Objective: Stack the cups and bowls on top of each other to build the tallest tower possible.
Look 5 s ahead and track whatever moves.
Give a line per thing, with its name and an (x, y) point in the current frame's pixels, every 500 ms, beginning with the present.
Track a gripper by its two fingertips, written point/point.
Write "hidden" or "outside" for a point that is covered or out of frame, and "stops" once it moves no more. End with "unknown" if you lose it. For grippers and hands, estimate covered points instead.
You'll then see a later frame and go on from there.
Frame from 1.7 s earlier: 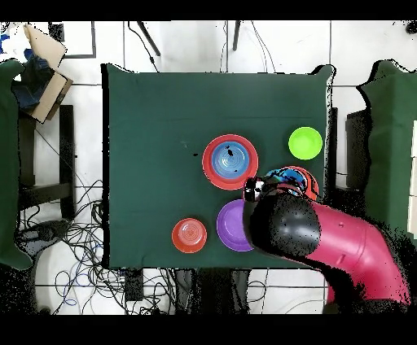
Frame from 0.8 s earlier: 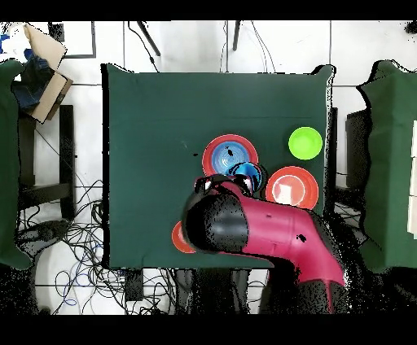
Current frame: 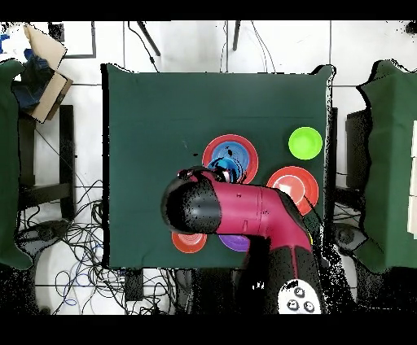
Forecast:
light blue cup: (225, 171) (237, 167) (245, 165) (246, 167) (237, 167) (230, 169) (233, 172) stops
gripper: (211, 169)/(211, 169) (222, 163)/(222, 163) (232, 159)/(232, 159) (233, 161)/(233, 161) (234, 166)/(234, 166) (228, 164)/(242, 165) (230, 162)/(244, 163) (233, 160)/(248, 161) (251, 158)/(266, 160) (264, 159)/(279, 162) (259, 158)/(273, 160)

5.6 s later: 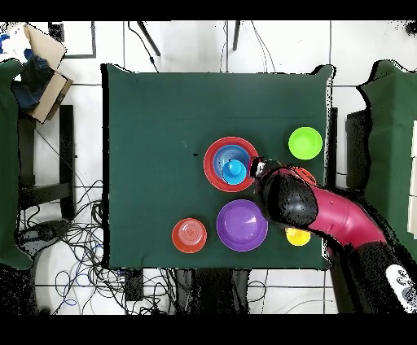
gripper: (259, 157)/(272, 159) (269, 156)/(282, 159) (259, 156)/(273, 157) (250, 155)/(264, 155) (273, 159)/(287, 160) (298, 164)/(312, 166) (308, 155)/(322, 156) (304, 139)/(317, 141) (294, 102)/(307, 104) (296, 74)/(299, 74) (305, 75)/(305, 75)

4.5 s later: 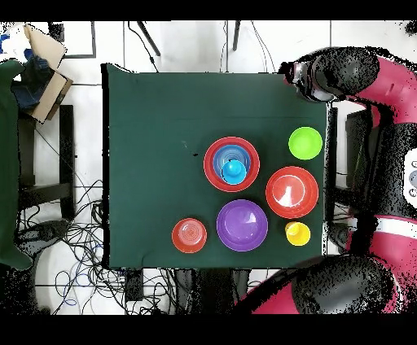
gripper: (294, 74)/(301, 75) (302, 74)/(302, 74) (312, 75)/(326, 77) (316, 71)/(331, 73) (312, 68)/(326, 70) (288, 83)/(302, 82) (274, 86)/(289, 85) (279, 92)/(293, 92) (282, 102)/(295, 103) (284, 110)/(296, 111) (283, 120)/(296, 121)

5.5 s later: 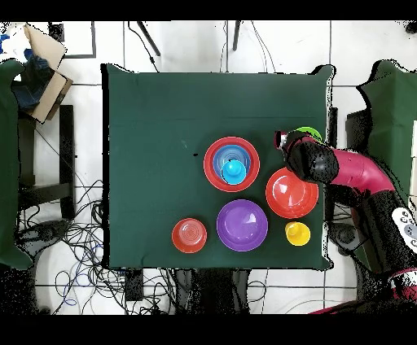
green bowl: (306, 143) (306, 143) (306, 143) (300, 138) (303, 127) (308, 127) (318, 130) stops
gripper: (280, 130)/(292, 130) (280, 129)/(293, 129) (280, 130)/(292, 130) (274, 128)/(285, 129) (274, 125)/(286, 126) (277, 124)/(289, 125) (288, 124)/(300, 125) (300, 121)/(314, 122) (296, 120)/(309, 121) (289, 120)/(302, 121) (293, 122)/(305, 123)

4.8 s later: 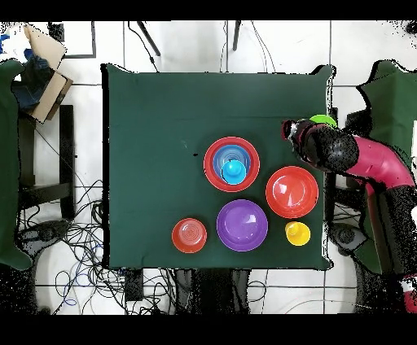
gripper: (288, 121)/(301, 122) (300, 123)/(313, 124) (307, 117)/(320, 118) (303, 119)/(315, 120) (292, 121)/(304, 122) (285, 120)/(297, 121) (284, 120)/(295, 121) (288, 119)/(300, 119) (299, 112)/(311, 112) (303, 108)/(316, 109) (318, 110)/(331, 111)

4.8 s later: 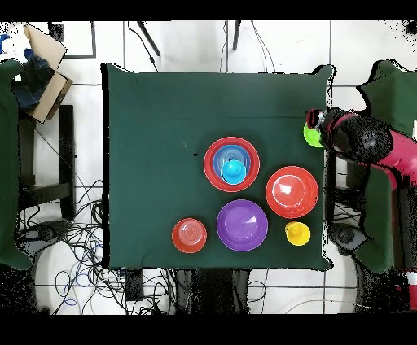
gripper: (311, 109)/(324, 110) (323, 111)/(335, 111) (316, 110)/(328, 110) (303, 106)/(315, 105) (287, 109)/(299, 108) (286, 111)/(297, 110) (293, 115)/(305, 114) (315, 121)/(329, 119) (338, 138)/(353, 137) (353, 165)/(368, 165) (331, 174)/(345, 172)

